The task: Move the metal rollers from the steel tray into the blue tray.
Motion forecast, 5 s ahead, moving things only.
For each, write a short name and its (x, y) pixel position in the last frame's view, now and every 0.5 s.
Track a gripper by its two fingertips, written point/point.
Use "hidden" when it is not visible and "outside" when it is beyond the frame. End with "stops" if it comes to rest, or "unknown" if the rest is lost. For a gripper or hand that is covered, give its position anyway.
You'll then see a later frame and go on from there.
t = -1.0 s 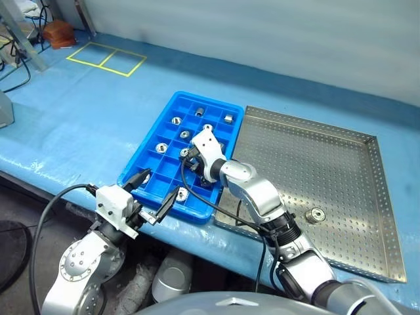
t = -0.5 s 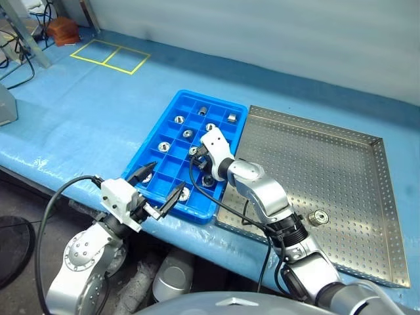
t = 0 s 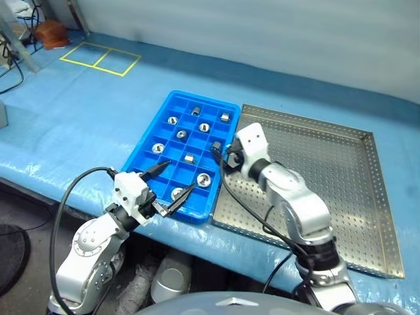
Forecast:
metal roller: (190, 159) hidden hidden hidden (167, 163) (173, 161) hidden hidden hidden hidden (207, 158)
metal roller: hidden (276, 184) (268, 188) (245, 169) (221, 149) (198, 147) (186, 154) (196, 156) (207, 165) (204, 165) (182, 168)
left gripper: (171, 161)/(195, 184) (193, 162)/(213, 188) (194, 165)/(214, 190) (175, 164)/(198, 186) (155, 164)/(182, 183) (133, 169)/(164, 184) (121, 175)/(156, 186) (129, 166)/(162, 180) (136, 159)/(167, 175) (138, 150)/(169, 168) (155, 129)/(182, 150)
right gripper: (211, 150)/(231, 143) (252, 170)/(278, 167) (253, 183)/(276, 183) (231, 167)/(252, 165) (210, 151)/(228, 146) (189, 151)/(204, 143) (177, 159)/(192, 150) (187, 160)/(202, 152) (194, 161)/(213, 152) (195, 148)/(222, 133) (230, 162)/(257, 147)

